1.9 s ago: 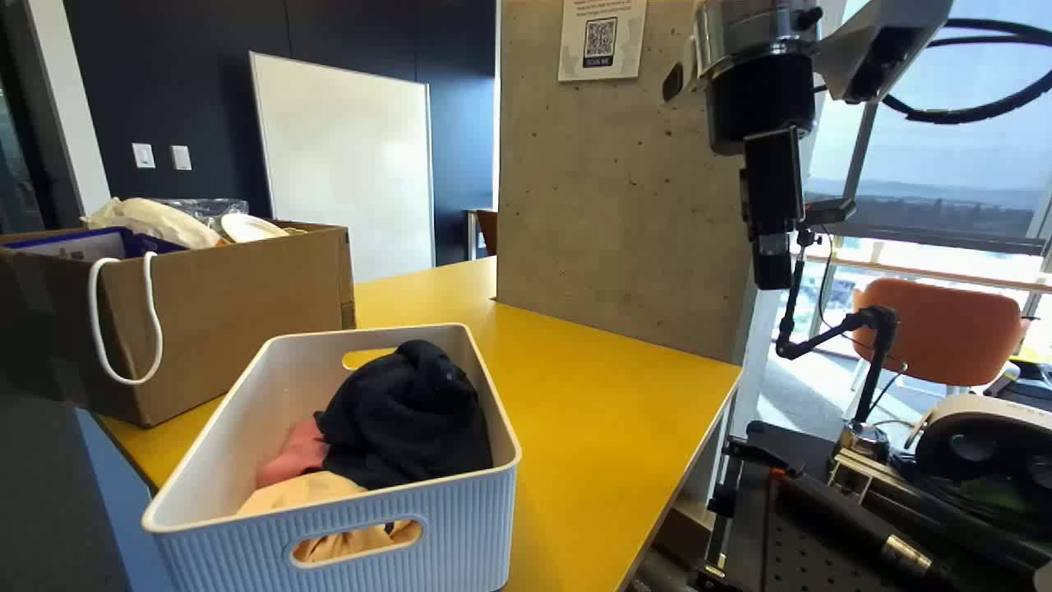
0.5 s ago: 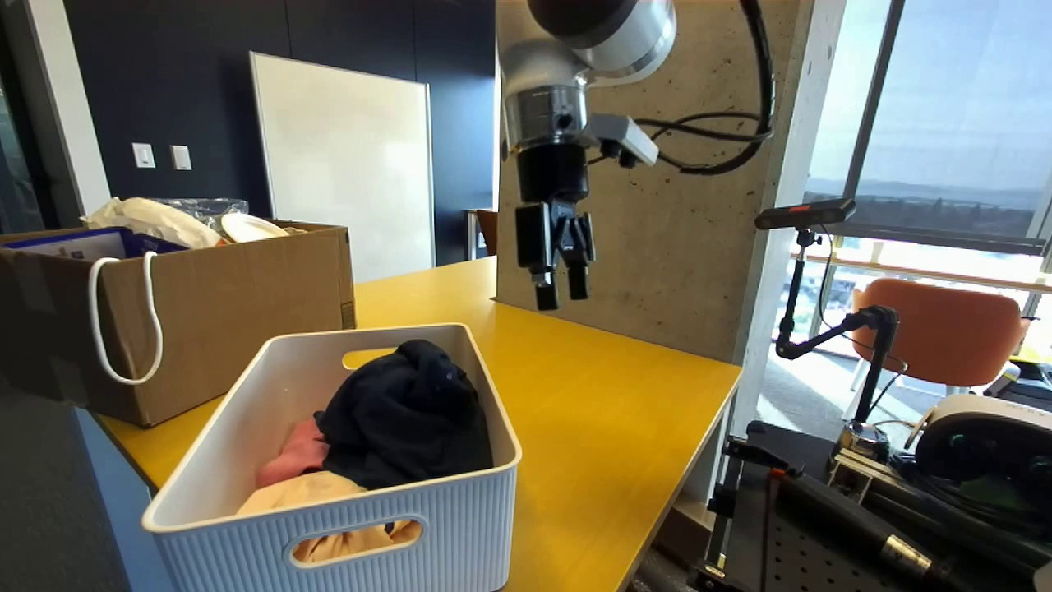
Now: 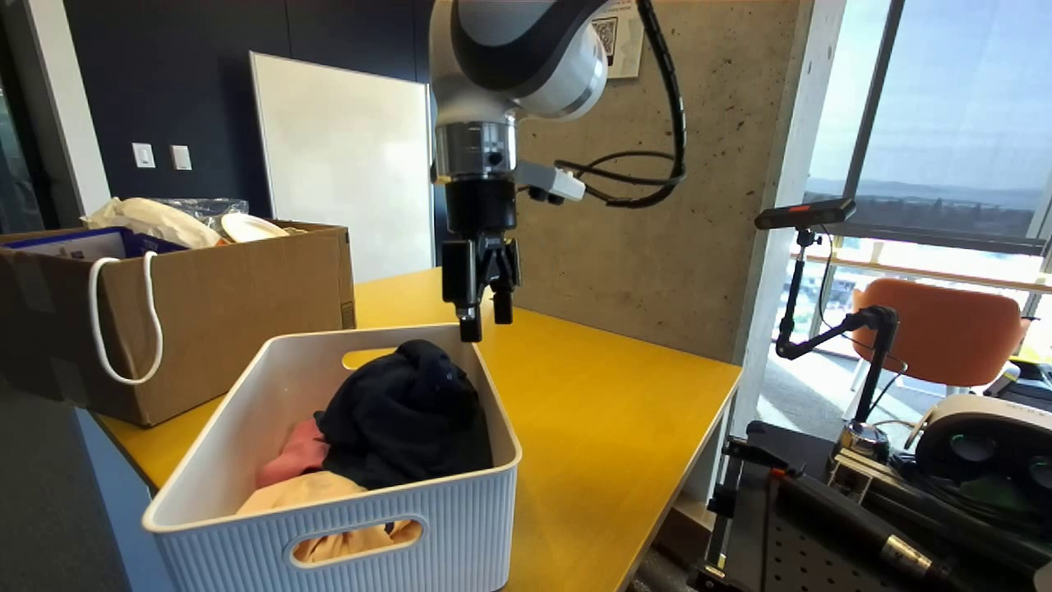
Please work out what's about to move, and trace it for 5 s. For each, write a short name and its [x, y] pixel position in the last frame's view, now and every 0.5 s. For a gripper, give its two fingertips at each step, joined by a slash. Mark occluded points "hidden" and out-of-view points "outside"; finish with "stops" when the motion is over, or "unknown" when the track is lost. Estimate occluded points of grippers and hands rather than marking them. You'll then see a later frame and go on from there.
peach cloth: [324, 515] [324, 515] [324, 515] [324, 515] [324, 515] [324, 516] [324, 519] [324, 520] [329, 503] [342, 451] [397, 369]
dark navy cloth: [406, 419] [406, 419] [406, 419] [406, 419] [407, 421] [408, 424] [409, 428] [409, 431] [412, 425] [421, 405] [427, 387]
gripper: [503, 324]/[474, 342] [456, 352]/[427, 378] [447, 343]/[418, 368] [383, 357]/[341, 391] [386, 437]/[342, 488] [380, 468]/[335, 521] [369, 496]/[324, 553] [354, 509]/[333, 535] [355, 496]/[347, 504] [366, 410]/[358, 416] [416, 288]/[409, 292]

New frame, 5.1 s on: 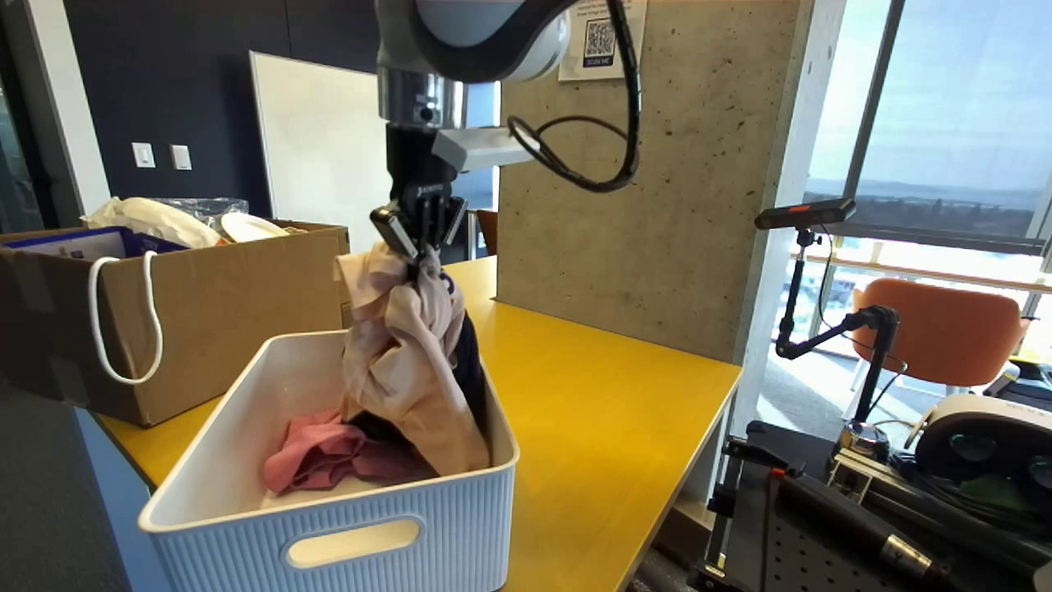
ribbed plastic basket: [344, 477] [344, 477] [344, 476] [347, 475] [370, 464] [421, 447] stops
peach cloth: [406, 357] [469, 287] [554, 248] [641, 215] [748, 233] [749, 269] [695, 288] [674, 303] [610, 266] [540, 276] [523, 347]
dark navy cloth: [427, 385] [438, 363] [487, 334] [542, 308] [659, 342] [703, 368] [699, 365] [686, 370] [654, 357] [616, 357] [603, 381]
pink cloth: [337, 452] [337, 449] [342, 446] [351, 443] [406, 429] [459, 418] stops
gripper: [426, 276]/[419, 280] [509, 197]/[502, 200] [607, 128]/[601, 130] [676, 132]/[670, 134] [767, 153]/[760, 156] [755, 195]/[748, 198] [707, 209]/[701, 213] [681, 231]/[674, 234] [610, 200]/[603, 201] [534, 220]/[526, 220] [525, 226]/[495, 225]

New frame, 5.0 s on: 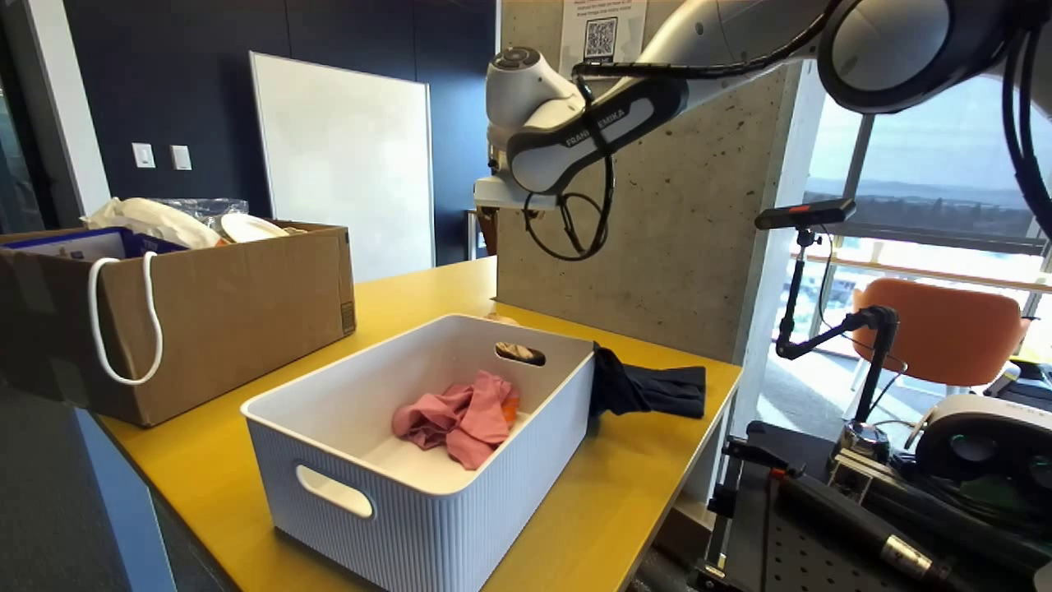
ribbed plastic basket: [421, 447] [421, 447] [421, 447] [421, 447] [421, 447] [421, 447] [412, 445] [406, 444] [405, 444] [404, 444] [391, 448]
pink cloth: [459, 418] [459, 418] [459, 418] [459, 418] [459, 418] [459, 418] [448, 415] [442, 413] [441, 413] [440, 413] [428, 415]
gripper: [525, 226]/[495, 225] [509, 198]/[464, 196] [504, 202]/[449, 197] [517, 295]/[455, 290] [571, 344]/[497, 342] [643, 367]/[570, 372] [636, 381]/[570, 386] [596, 354]/[530, 353] [579, 373]/[514, 372] [578, 398]/[519, 399] [544, 399]/[515, 398]

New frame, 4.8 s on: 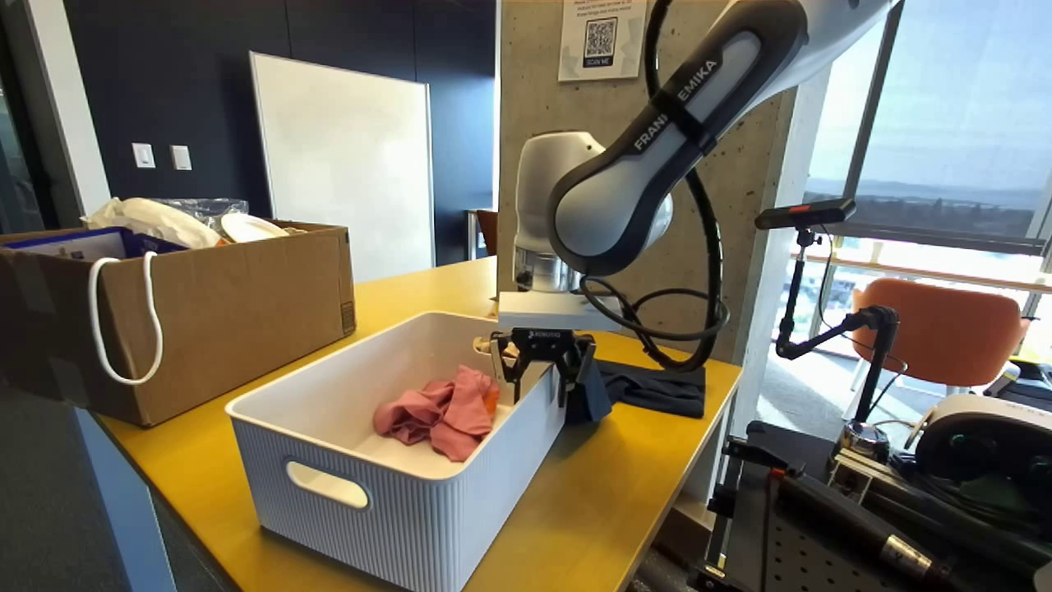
ribbed plastic basket: [403, 444] [373, 455] [434, 474] [466, 446] [448, 449] [425, 457] stops
pink cloth: [439, 413] [413, 417] [393, 455] [408, 432] [392, 443] [378, 457] stops
gripper: [559, 402]/[518, 402] [531, 395]/[522, 395] [532, 390]/[529, 390] [532, 355]/[530, 356] [502, 343]/[500, 344] [475, 371]/[473, 372] [481, 349]/[460, 357] [526, 303]/[489, 312] [599, 317]/[567, 329] [629, 352]/[597, 365] [635, 349]/[604, 365]

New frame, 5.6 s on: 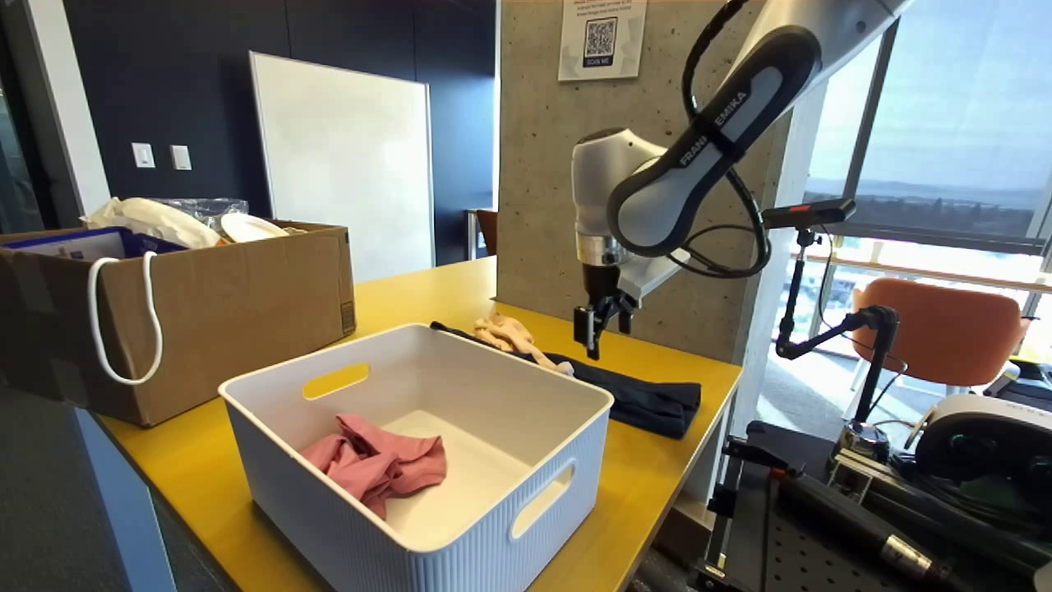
gripper: [624, 332]/[595, 356] [604, 342]/[575, 365] [590, 332]/[560, 355] [572, 336]/[542, 360] [589, 348]/[560, 373] [576, 355]/[545, 379] [572, 370]/[550, 387] [567, 373]/[563, 376] [577, 348]/[574, 349] [594, 334]/[578, 344] [608, 332]/[576, 351]

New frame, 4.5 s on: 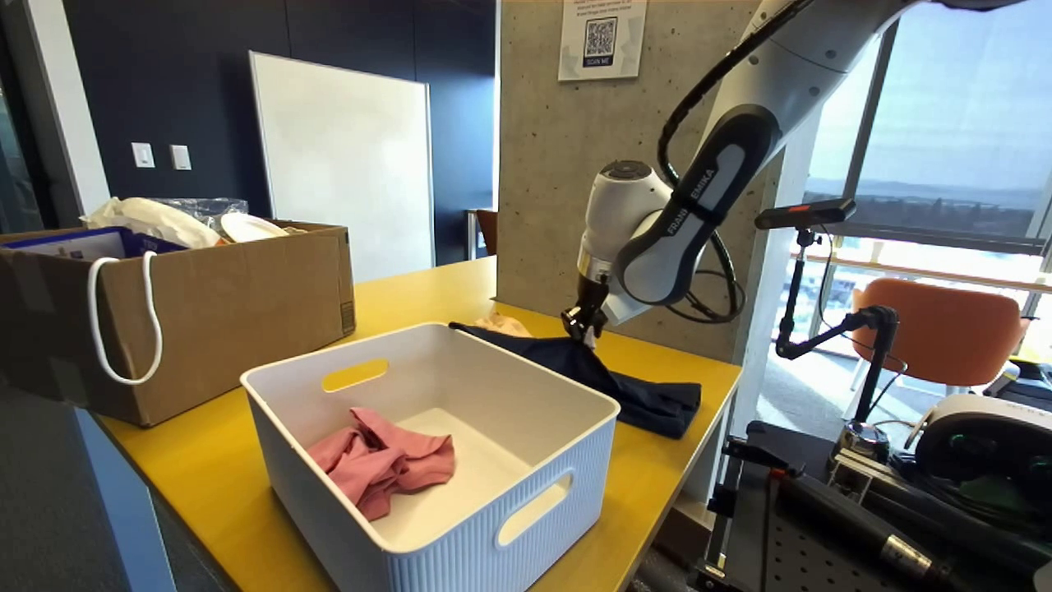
peach cloth: [529, 339] [531, 342] [531, 342] [531, 342] [531, 342] [531, 342] [531, 342] [531, 342] [531, 342] [532, 341] [552, 334]
gripper: [593, 335]/[578, 343] [608, 332]/[575, 350] [616, 341]/[585, 359] [609, 348]/[596, 355] [609, 353]/[603, 356] [619, 347]/[594, 359] [620, 345]/[586, 361] [626, 354]/[592, 368] [612, 360]/[593, 367] [603, 363]/[601, 364] [628, 316]/[626, 316]

